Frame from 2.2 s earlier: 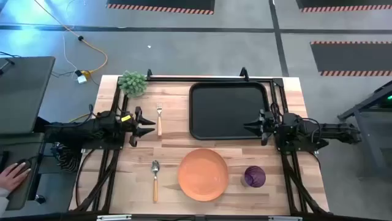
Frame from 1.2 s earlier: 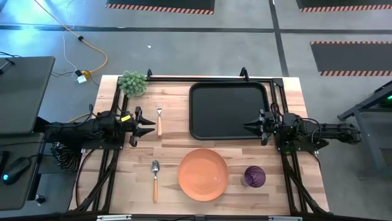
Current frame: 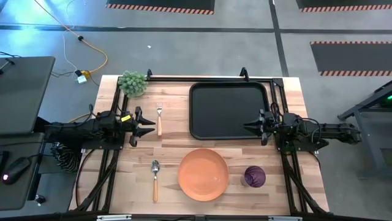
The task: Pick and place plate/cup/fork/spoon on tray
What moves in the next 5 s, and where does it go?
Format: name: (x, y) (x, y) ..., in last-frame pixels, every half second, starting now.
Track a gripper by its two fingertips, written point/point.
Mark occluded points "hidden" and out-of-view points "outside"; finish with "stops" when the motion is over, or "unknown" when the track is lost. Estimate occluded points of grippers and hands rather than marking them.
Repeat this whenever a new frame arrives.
robot's left gripper: (156, 124)/(155, 129) (156, 124)/(155, 129) (156, 125)/(155, 129) (156, 123)/(155, 126) (152, 113)/(151, 115) (146, 99)/(145, 101) (150, 90)/(151, 92) (153, 79)/(156, 83) (162, 93)/(165, 94) (162, 95)/(165, 94) (159, 101)/(164, 101)
robot's right gripper: (243, 127)/(243, 125) (243, 127)/(243, 125) (243, 127)/(243, 125) (243, 127)/(243, 125) (243, 123)/(243, 122) (244, 119)/(244, 118) (245, 118)/(244, 118) (249, 110)/(248, 109) (251, 110)/(249, 109) (256, 107)/(256, 105) (252, 110)/(253, 109)

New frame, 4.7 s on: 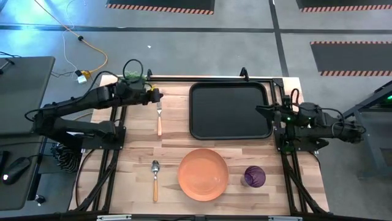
fork with wooden handle: (159, 120) (159, 120) (159, 120) (159, 120) (159, 120) (159, 120) (159, 120) (159, 120) (160, 116) (160, 111) (160, 108)
robot's left gripper: (158, 95)/(162, 95) (161, 105)/(166, 105) (156, 117)/(162, 117) (157, 123)/(162, 123) (156, 121)/(161, 121) (156, 123)/(162, 123) (156, 126)/(161, 125) (157, 126)/(159, 125) (159, 123)/(161, 123) (160, 118)/(162, 118) (159, 114)/(161, 114)
robot's right gripper: (254, 108)/(255, 107) (252, 110)/(253, 109) (251, 112)/(252, 110) (251, 112)/(252, 110) (251, 112)/(252, 110) (251, 112)/(252, 110) (251, 112)/(252, 110) (251, 112)/(252, 110) (251, 112)/(252, 110) (247, 110)/(247, 108) (240, 104)/(241, 102)

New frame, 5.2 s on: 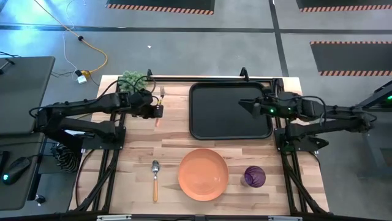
black tray: (230, 110) (230, 110) (230, 110) (230, 110) (230, 110) (230, 110) (230, 110) (230, 110) (229, 110) (225, 110) (219, 110)
robot's right gripper: (238, 102)/(240, 100) (252, 103)/(257, 103) (260, 100)/(265, 99) (261, 104)/(266, 103) (265, 105)/(270, 105) (266, 106)/(271, 105) (265, 107)/(270, 106) (266, 109)/(270, 108) (265, 110)/(267, 110) (260, 109)/(262, 109) (256, 109)/(258, 109)

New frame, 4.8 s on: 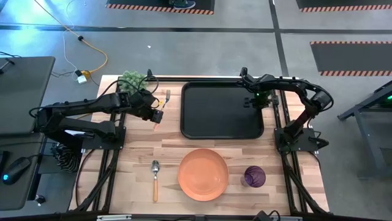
fork with wooden handle: (162, 110) (162, 110) (162, 111) (162, 111) (162, 111) (162, 111) (162, 111) (164, 108) (167, 101) (171, 99) (176, 98)
black tray: (222, 110) (215, 109) (209, 108) (206, 109) stops
robot's left gripper: (160, 117)/(161, 117) (160, 117)/(161, 118) (160, 117)/(161, 118) (160, 117)/(161, 118) (160, 118)/(161, 118) (160, 118)/(161, 118) (160, 118)/(161, 118) (160, 116)/(161, 116) (165, 109)/(167, 109) (171, 103)/(172, 103) (175, 105)/(177, 105)
robot's right gripper: (257, 109)/(259, 109) (252, 109)/(254, 109) (245, 108)/(247, 108) (243, 109)/(245, 109) (242, 110)/(244, 110) (242, 110)/(244, 110) (240, 109)/(246, 109) (240, 102)/(246, 102) (238, 88)/(244, 87) (237, 71)/(243, 69) (240, 71)/(246, 67)

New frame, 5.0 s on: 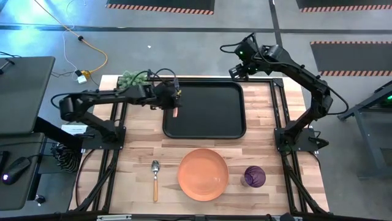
fork with wooden handle: (176, 98) (178, 106) (176, 109) stops
robot's left gripper: (175, 105)/(177, 105) (177, 112)/(179, 112) (175, 116)/(177, 115) (174, 115)/(176, 115) (173, 117)/(175, 117) (173, 117)/(176, 117) (174, 115)/(177, 115) (174, 107)/(177, 108) (172, 102)/(174, 104) stops
robot's right gripper: (240, 71)/(246, 67) (240, 69)/(247, 66) (240, 70)/(247, 66) (240, 69)/(246, 65) (240, 69)/(246, 65) (240, 69)/(246, 65) (240, 69)/(246, 66) (235, 80)/(241, 77) (231, 103)/(236, 98) (236, 129)/(241, 123) (244, 152)/(246, 145)

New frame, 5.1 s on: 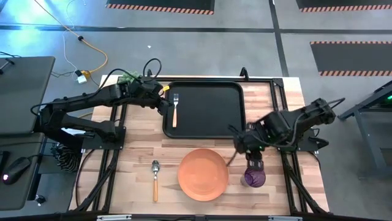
purple cup: (254, 177) (254, 177) (254, 177) (254, 177) (254, 177) (254, 177) (254, 177) (254, 177) (249, 175) (235, 152) (228, 114)
robot's right gripper: (248, 158)/(248, 149) (251, 168)/(248, 160) (249, 171)/(246, 163) (252, 163)/(250, 154) (257, 160)/(256, 152) (253, 170)/(251, 161) (255, 170)/(253, 162) (252, 168)/(252, 167) (251, 167)/(251, 167) (242, 142)/(242, 142) (238, 103)/(238, 103)

